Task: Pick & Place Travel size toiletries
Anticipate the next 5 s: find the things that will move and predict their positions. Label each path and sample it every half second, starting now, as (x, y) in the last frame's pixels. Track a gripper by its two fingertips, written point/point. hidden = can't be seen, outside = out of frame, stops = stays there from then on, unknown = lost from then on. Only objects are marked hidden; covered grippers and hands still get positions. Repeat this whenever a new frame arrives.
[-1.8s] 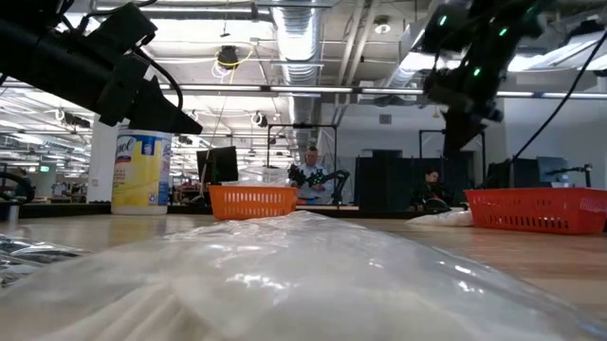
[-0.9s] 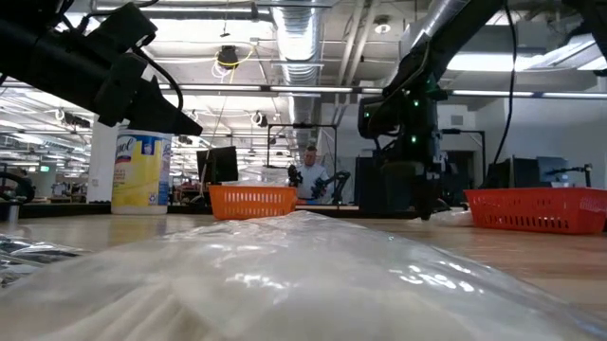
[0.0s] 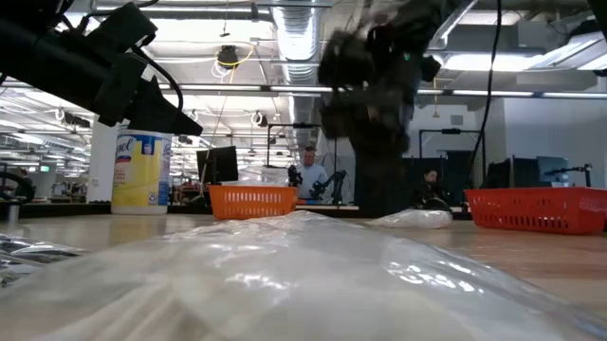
small clear bag of white toiletries: (411, 219) (411, 219) (409, 219) (391, 221) (356, 220) (346, 220) (337, 220) (297, 219) (293, 219) (271, 215) (266, 188)
robot's left gripper: (201, 130)/(202, 130) (201, 132)/(202, 132) (201, 132)/(202, 132) (203, 133)/(203, 133) (200, 156)/(200, 156) (206, 171)/(206, 171) (207, 168)/(206, 168) (215, 167)/(215, 167) (211, 227)/(225, 210) (224, 227)/(242, 202) (227, 225)/(240, 206)
robot's right gripper: (363, 209)/(363, 209) (378, 172)/(378, 172) (427, 209)/(427, 209) (404, 221)/(404, 221) (365, 214)/(365, 214) (337, 191)/(337, 191) (381, 238)/(381, 238) (329, 200)/(329, 200) (344, 220)/(344, 220) (309, 232)/(309, 232) (284, 220)/(284, 220)

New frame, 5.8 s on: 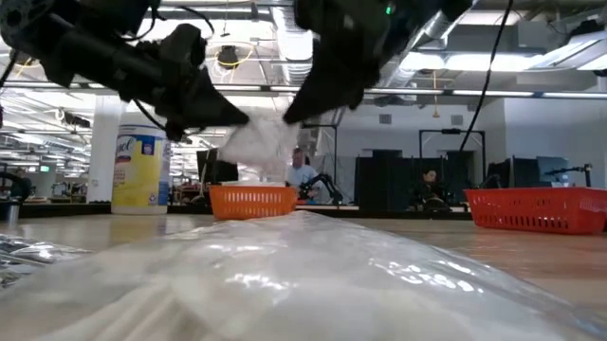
small clear bag of white toiletries: (259, 143) (249, 151) (248, 169) (251, 176) (251, 176) (251, 176) (253, 179) (259, 179) stops
robot's left gripper: (247, 123)/(247, 123) (234, 140)/(234, 140) (242, 161)/(242, 161) (231, 175)/(231, 174) (228, 161)/(235, 156) (235, 151)/(238, 148) (249, 191)/(249, 191) (253, 173)/(253, 173) (262, 132)/(262, 132) (263, 109)/(263, 109) (263, 109)/(263, 108)
robot's right gripper: (287, 125)/(287, 125) (275, 105)/(275, 105) (261, 72)/(261, 72) (262, 76)/(262, 76) (264, 82)/(264, 82) (264, 82)/(264, 82) (265, 87)/(265, 87) (266, 90)/(266, 90) (299, 103)/(299, 103) (453, 123)/(453, 123) outside

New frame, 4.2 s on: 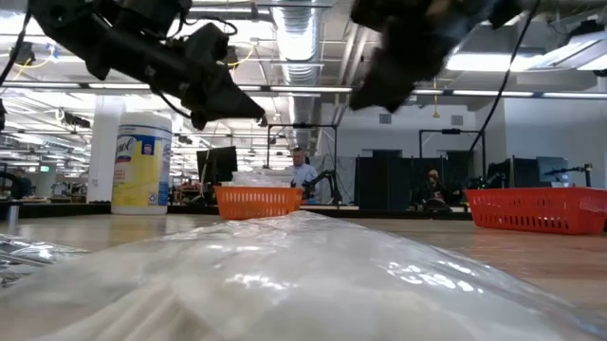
blue and white toothbrush in clear wrapper: hidden hidden hidden hidden hidden (484, 233) (332, 226) stops
robot's left gripper: (263, 115)/(263, 115) (263, 109)/(263, 108) (263, 106)/(263, 106) (263, 106)/(263, 106) (263, 105)/(263, 105) (263, 105)/(263, 105) (261, 108)/(261, 108) (261, 105)/(261, 105) (260, 101)/(260, 101) (259, 89)/(259, 89) (297, 122)/(297, 122)
robot's right gripper: (343, 104)/(343, 104) (551, 131)/(551, 131) outside outside outside (489, 237)/(489, 237) (339, 176)/(339, 176) (329, 115)/(329, 115) (324, 106)/(324, 106) (315, 66)/(315, 66) (334, 50)/(334, 50)

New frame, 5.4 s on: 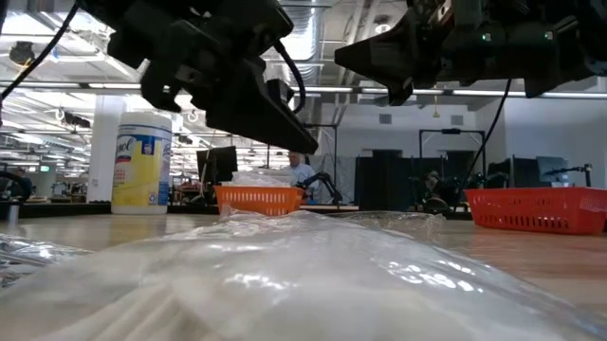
blue and white toothbrush in clear wrapper: (332, 226) (332, 226) (332, 226) (332, 226) (276, 143) (186, 81) (119, 51) hidden hidden hidden hidden
robot's left gripper: (314, 148)/(309, 147) (337, 178)/(327, 181) (337, 204)/(331, 209) (349, 236)/(344, 245) (310, 171)/(309, 171) (223, 55)/(223, 55) (117, 44)/(116, 43) outside outside outside outside

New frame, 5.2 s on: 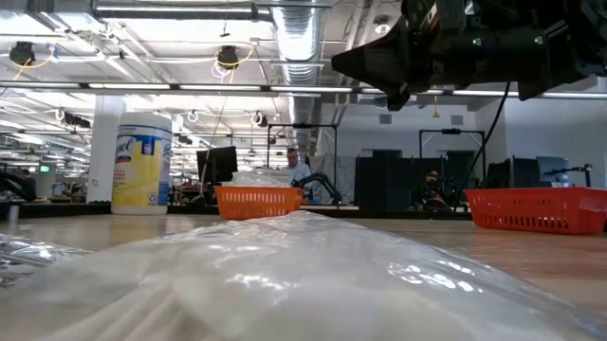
robot's left gripper: outside outside outside outside outside outside outside outside (52, 15)/outside outside outside

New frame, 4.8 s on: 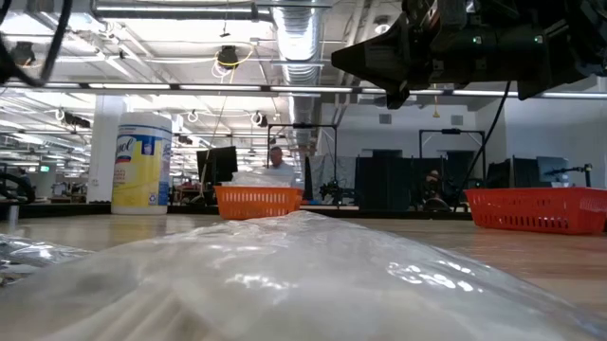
dark item in crinkled shiny wrapper: (27, 259) (27, 259) (27, 259) (27, 259) (27, 259) (58, 254) (80, 251) stops
robot's left gripper: outside outside outside outside outside outside (172, 168)/(172, 168) (143, 100)/(143, 100) (141, 131)/(141, 131) (163, 179)/(154, 173) (123, 161)/(129, 143)
robot's right gripper: (331, 61)/(331, 61) (331, 64)/(331, 64) (334, 72)/(334, 72) (337, 65)/(337, 65) (336, 72)/(336, 72) (336, 72)/(336, 72) (337, 76)/(337, 76) stops

